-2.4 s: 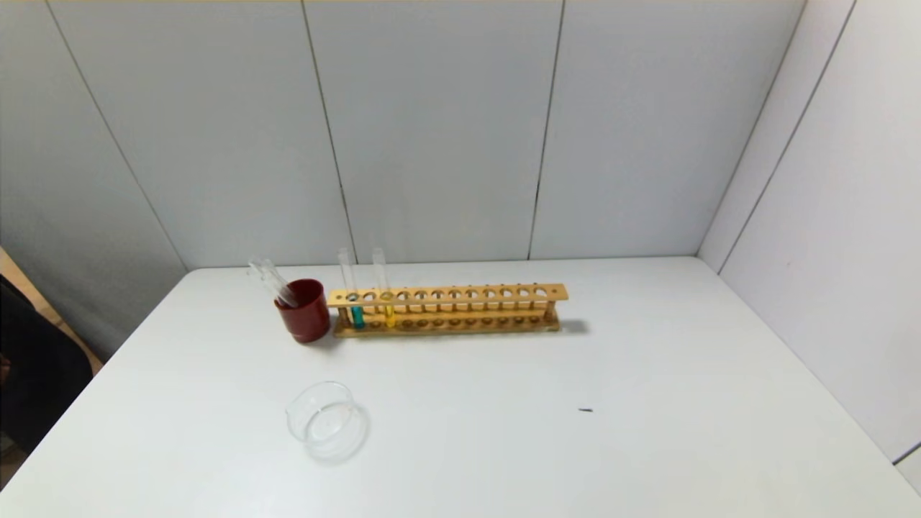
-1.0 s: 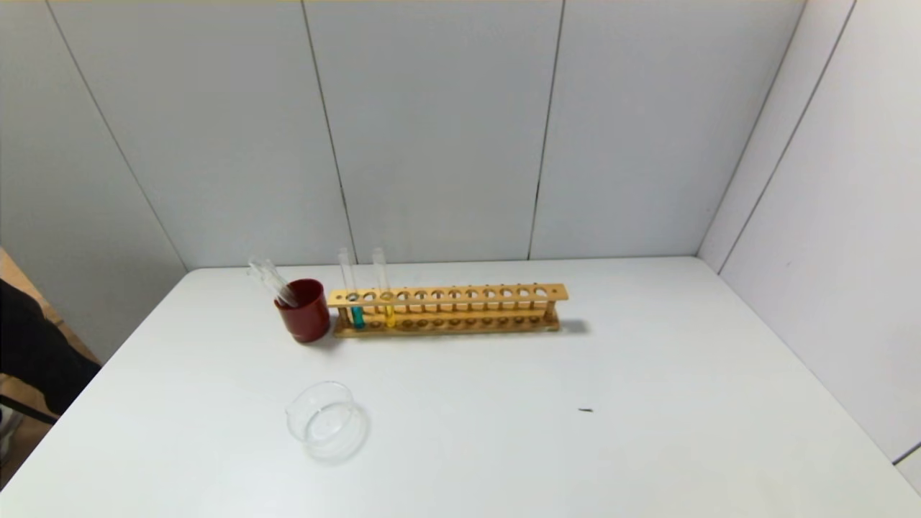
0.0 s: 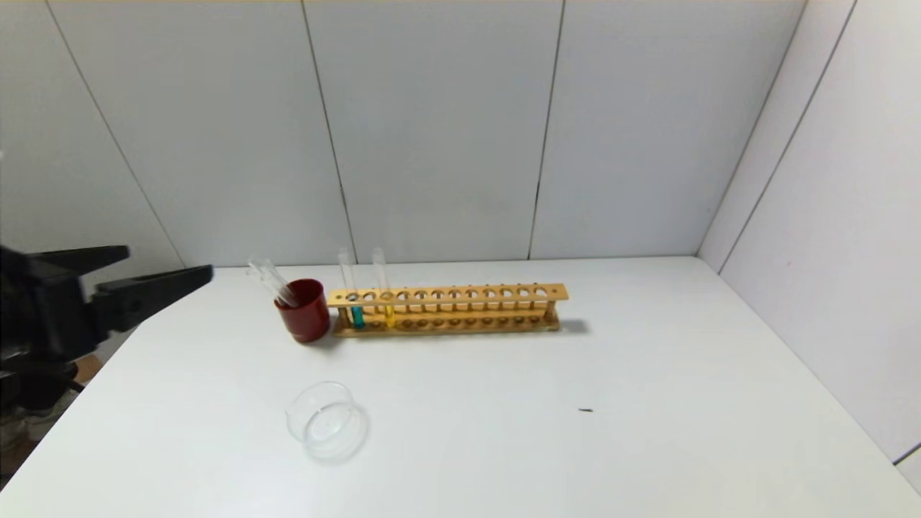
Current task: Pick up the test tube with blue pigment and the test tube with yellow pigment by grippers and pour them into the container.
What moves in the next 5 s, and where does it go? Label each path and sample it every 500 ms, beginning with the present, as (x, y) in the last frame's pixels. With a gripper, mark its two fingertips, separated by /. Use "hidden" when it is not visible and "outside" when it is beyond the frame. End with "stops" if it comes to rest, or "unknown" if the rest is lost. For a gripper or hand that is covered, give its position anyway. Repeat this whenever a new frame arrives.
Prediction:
test tube with blue pigment: (351, 289) (351, 289) (351, 289) (351, 289) (351, 289) (351, 289) (352, 289) (348, 265) (324, 224) (271, 263) (248, 277)
robot's left gripper: (123, 261)/(197, 277) (250, 251)/(308, 259) (290, 259)/(341, 265) (306, 261)/(354, 267) (321, 260)/(367, 266) (333, 265)/(365, 270) (351, 269)/(359, 270) (351, 246)/(359, 247) (324, 185)/(333, 187) (274, 232)/(285, 234) (245, 247)/(257, 250)

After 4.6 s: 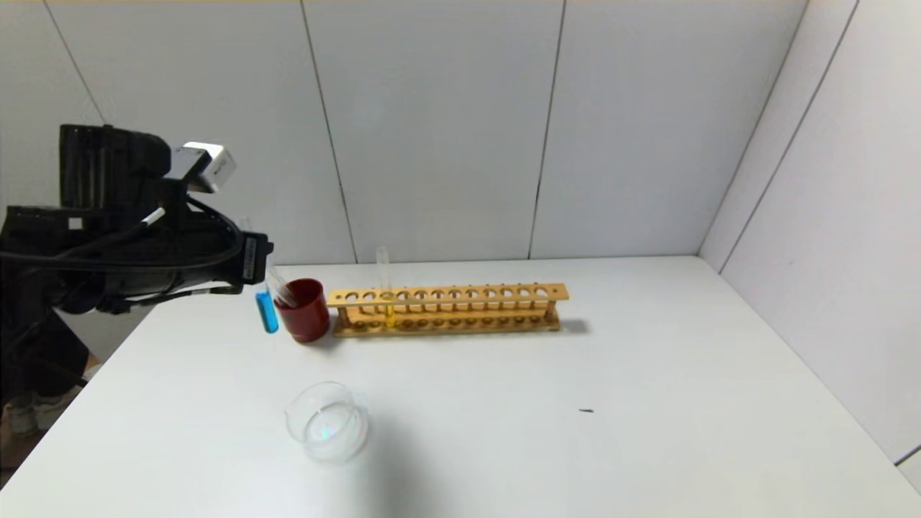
test tube with blue pigment: (259, 276) (246, 278) (236, 278) (226, 278) (254, 292) (279, 311) (292, 325) (296, 331) (292, 328) (291, 322) (291, 315)
robot's left gripper: (261, 245)/(272, 247) (246, 250)/(257, 254) (251, 275)/(261, 283) (253, 291)/(261, 301) (279, 289)/(285, 300) (303, 314)/(309, 325) (309, 317)/(312, 329) (314, 328)/(316, 340) (314, 332)/(315, 344) (297, 323)/(298, 335) (311, 322)/(311, 333)

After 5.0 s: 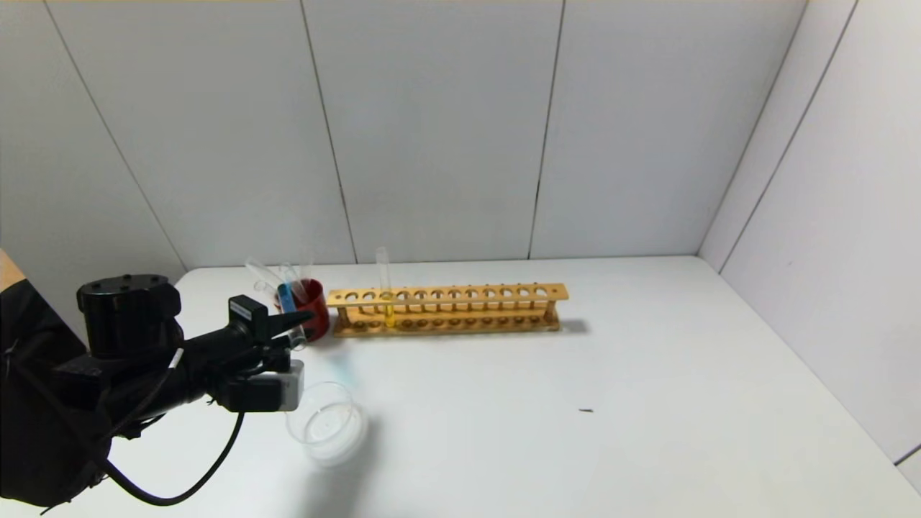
robot's left gripper: (311, 322)/(311, 333) (312, 327)/(312, 338) (311, 337)/(310, 348) (312, 339)/(310, 349) (310, 345)/(308, 355) (306, 342)/(303, 351) (306, 339)/(303, 347) (309, 341)/(306, 349) (308, 333)/(306, 341) (311, 339)/(308, 347) (313, 327)/(310, 334)

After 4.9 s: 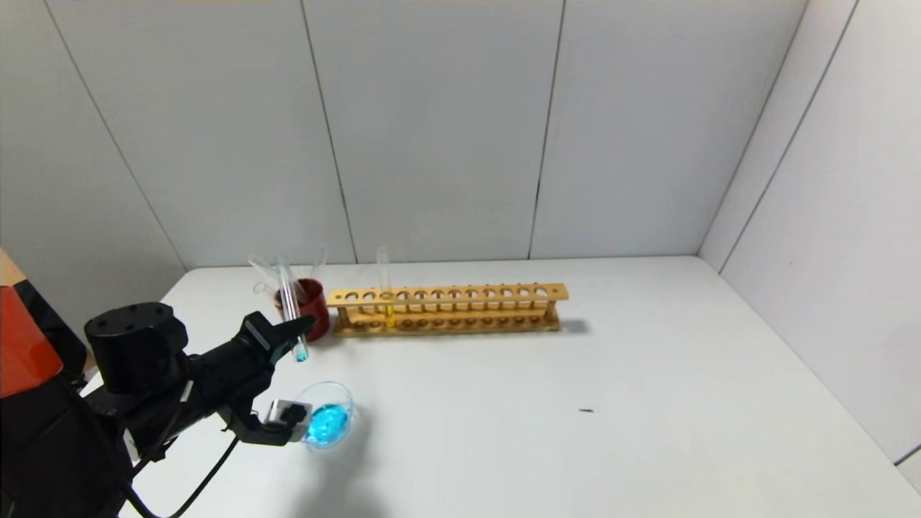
test tube with blue pigment: (292, 309) (290, 313) (288, 317) (253, 278) hidden (230, 203) (255, 197) (278, 204) (288, 219) (290, 237) (286, 258)
robot's left gripper: (313, 327)/(310, 334) (313, 337)/(310, 344) (312, 337)/(308, 344) (283, 286)/(284, 296) (227, 206)/(236, 218) (233, 189)/(246, 196) (248, 157)/(262, 160) (273, 175)/(285, 175) (276, 193)/(287, 193) (288, 214)/(298, 215) (283, 232)/(292, 232)

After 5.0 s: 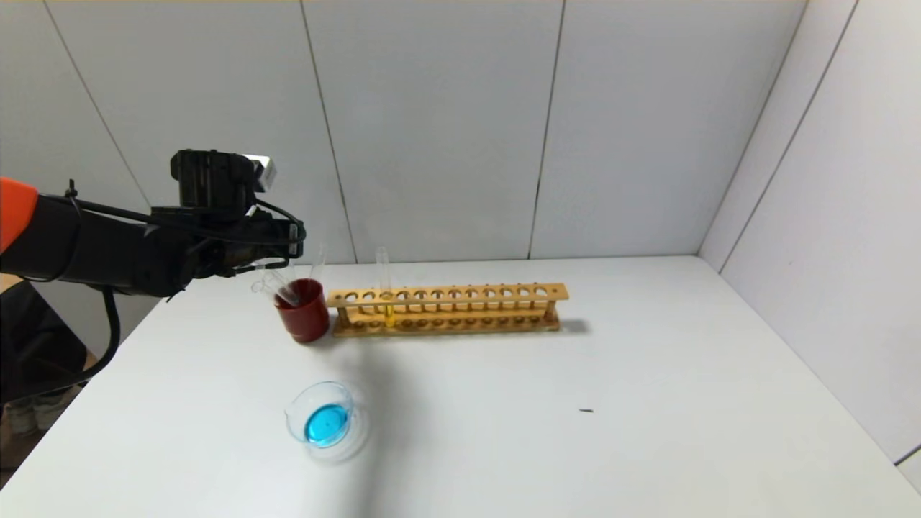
test tube with blue pigment: (286, 258) (282, 264) (285, 268) (287, 274) (291, 282) (296, 289) stops
robot's left gripper: (283, 232)/(292, 232) (283, 235)/(293, 235) (285, 241)/(294, 240) (283, 245)/(292, 244) (281, 246)/(295, 246) (261, 246)/(312, 245) (243, 221)/(306, 222) (237, 205)/(315, 210) (273, 233)/(350, 232) (324, 245)/(391, 243) (353, 259)/(412, 258)

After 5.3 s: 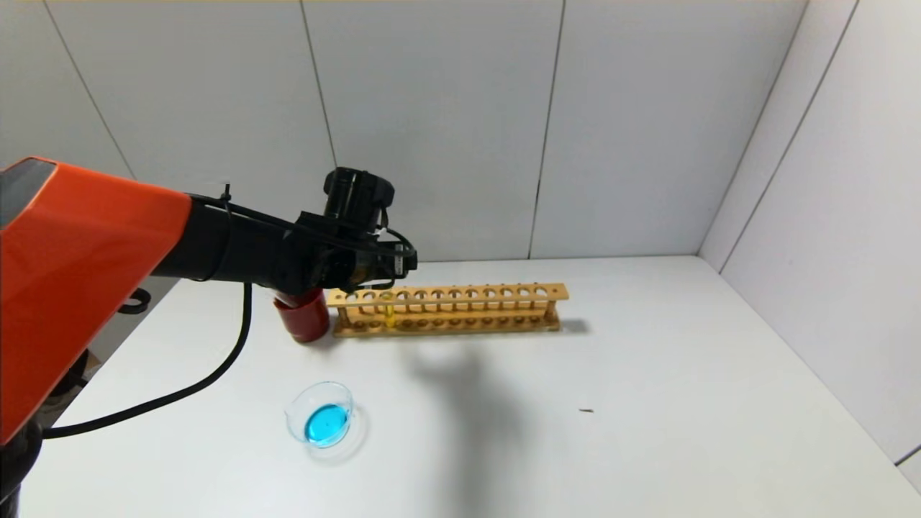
test tube with yellow pigment: (387, 288) (388, 287) (388, 287) (388, 284) (377, 246) (347, 232) (307, 231) (274, 241) (276, 275) (278, 309) (279, 334)
robot's left gripper: (356, 262)/(414, 260) (372, 258)/(409, 257) (384, 260)/(393, 260) (384, 257)/(393, 256) (377, 223)/(386, 223) (351, 186)/(362, 186) (298, 205)/(309, 210) (278, 229)/(287, 239) (266, 269)/(274, 281) (280, 307)/(287, 321) (299, 329)/(304, 343)

